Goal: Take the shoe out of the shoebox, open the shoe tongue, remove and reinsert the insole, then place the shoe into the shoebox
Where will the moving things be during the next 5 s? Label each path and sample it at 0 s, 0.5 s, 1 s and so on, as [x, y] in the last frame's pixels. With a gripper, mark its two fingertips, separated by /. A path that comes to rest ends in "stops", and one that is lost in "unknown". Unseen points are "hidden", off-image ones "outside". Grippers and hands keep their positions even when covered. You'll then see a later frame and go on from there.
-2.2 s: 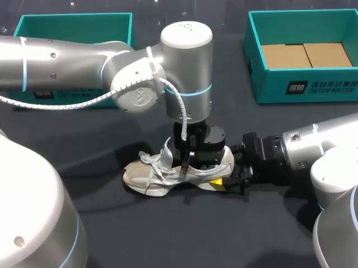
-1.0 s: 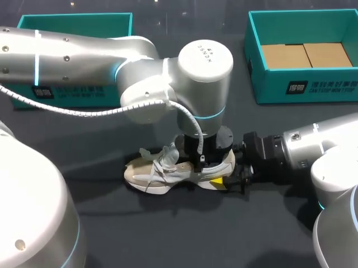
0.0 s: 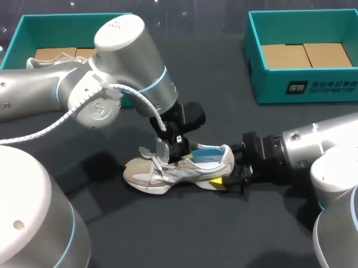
blue and black insole: [181, 163] [182, 160] [185, 158] [194, 156] [194, 156] [194, 156] [194, 155] [194, 154] [197, 151] [213, 137] [231, 116]
robot's left gripper: [189, 157]/[189, 158] [191, 152]/[191, 152] [196, 150]/[196, 151] [212, 149]/[212, 150] [209, 143]/[211, 158] [208, 143]/[211, 162] [210, 140]/[214, 156] [217, 143]/[220, 154] [222, 144]/[223, 146] [234, 138]/[234, 140] [256, 119]/[256, 120]

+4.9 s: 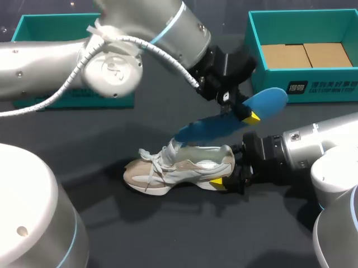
blue and black insole: [230, 118] [231, 110] [245, 64] [219, 56] [194, 48] [180, 61] [167, 74] [159, 83] stops
robot's left gripper: [254, 122]/[254, 123] [255, 115]/[255, 116] [273, 63]/[274, 64] [249, 47]/[249, 48] [219, 30]/[220, 31] [201, 42]/[201, 44] [185, 56]/[185, 57] [176, 66]/[176, 67] stops
robot's right gripper: [211, 184]/[211, 161] [211, 184]/[211, 161] [211, 184]/[211, 161] [211, 184]/[211, 161] [211, 184]/[211, 161] [211, 184]/[211, 161] [211, 184]/[211, 161] [211, 184]/[211, 161] [211, 184]/[212, 159] [217, 184]/[219, 161] [225, 177]/[228, 158]

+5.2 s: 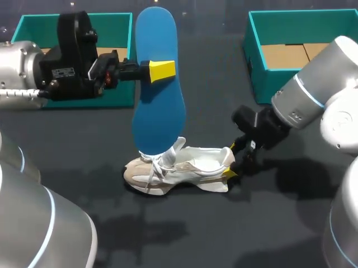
beige and white sneaker: [180, 171] [180, 171] [180, 171] [180, 171] [180, 171] [180, 171] [180, 170] [180, 170] [180, 169] [181, 164] [182, 160]
robot's right gripper: [225, 176]/[229, 157] [220, 176]/[224, 153] [219, 177]/[223, 152] [213, 175]/[217, 150] [207, 169]/[212, 143] [202, 163]/[205, 138] [201, 162]/[205, 138] [195, 165]/[199, 143] [197, 161]/[198, 154] [197, 156]/[198, 155] [200, 155]/[201, 154]

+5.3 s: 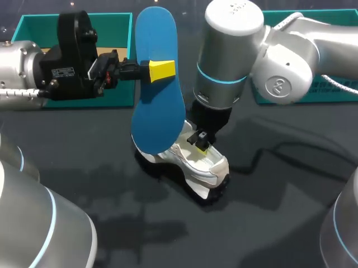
beige and white sneaker: [183, 157] [190, 149] [194, 146] [196, 149] [196, 152] stops
blue and black insole: [158, 83] [158, 83] [158, 83] [158, 83] [158, 83] [158, 83] [158, 83] [158, 80] [159, 68] [165, 65] [176, 67]
robot's left gripper: [175, 66]/[174, 67] [175, 66]/[174, 67] [175, 66]/[174, 67] [174, 66]/[174, 67] [174, 66]/[174, 67] [174, 66]/[174, 67] [174, 66]/[174, 67] [174, 66]/[174, 67] [173, 62]/[173, 64] [180, 66]/[180, 69] [190, 67]/[189, 70]
robot's right gripper: [202, 154]/[203, 153] [206, 157]/[208, 156] [207, 158]/[209, 158] [209, 160]/[211, 160] [210, 163]/[212, 162] [202, 158]/[215, 159] [205, 151]/[232, 156] [215, 129]/[238, 141] [226, 114]/[245, 130] [237, 108]/[249, 125] [240, 94]/[249, 113]

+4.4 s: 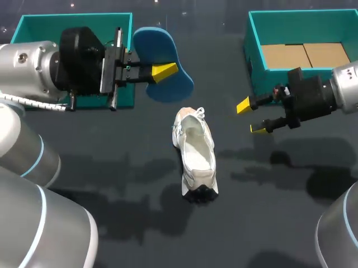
blue and black insole: [163, 65] [174, 65] [182, 74] [183, 73] [185, 73] [192, 78] [200, 84] [208, 84] stops
robot's left gripper: [177, 63]/[176, 66] [188, 68]/[188, 71] [196, 85]/[196, 87] [201, 88]/[200, 89] [200, 90]/[199, 92] [209, 95]/[208, 96] [215, 99]/[215, 100] [223, 99]/[223, 100] [224, 100]/[223, 101] [225, 101]/[225, 102] [226, 101]/[225, 106]
robot's right gripper: [237, 111]/[250, 128] [241, 94]/[249, 113] [243, 81]/[248, 102] [248, 72]/[250, 96] [248, 72]/[250, 95] [239, 70]/[240, 92] [231, 73]/[232, 94] [214, 74]/[216, 90] [210, 80]/[211, 86] [208, 82]/[209, 85] [208, 84]/[208, 85]

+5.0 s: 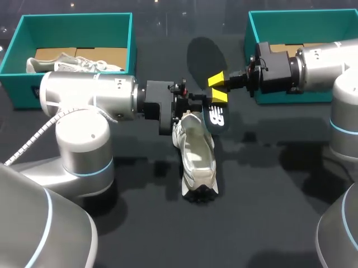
blue and black insole: [209, 85] [212, 90] [214, 91] [215, 94] [214, 97] [211, 100] stops
robot's left gripper: [226, 101]/[225, 106] [206, 87]/[198, 107] [184, 79]/[174, 98] [188, 64]/[174, 86] [197, 51]/[173, 70] [203, 37]/[176, 59] [216, 28]/[183, 47] [226, 31]/[190, 46] [228, 33]/[192, 42] [231, 34]/[195, 42] [216, 35]/[182, 51]
robot's right gripper: [208, 84]/[208, 85] [212, 89]/[212, 90] [213, 91]/[213, 92] [214, 93]/[214, 94] [214, 94]/[214, 96] [210, 98]/[210, 100] stops

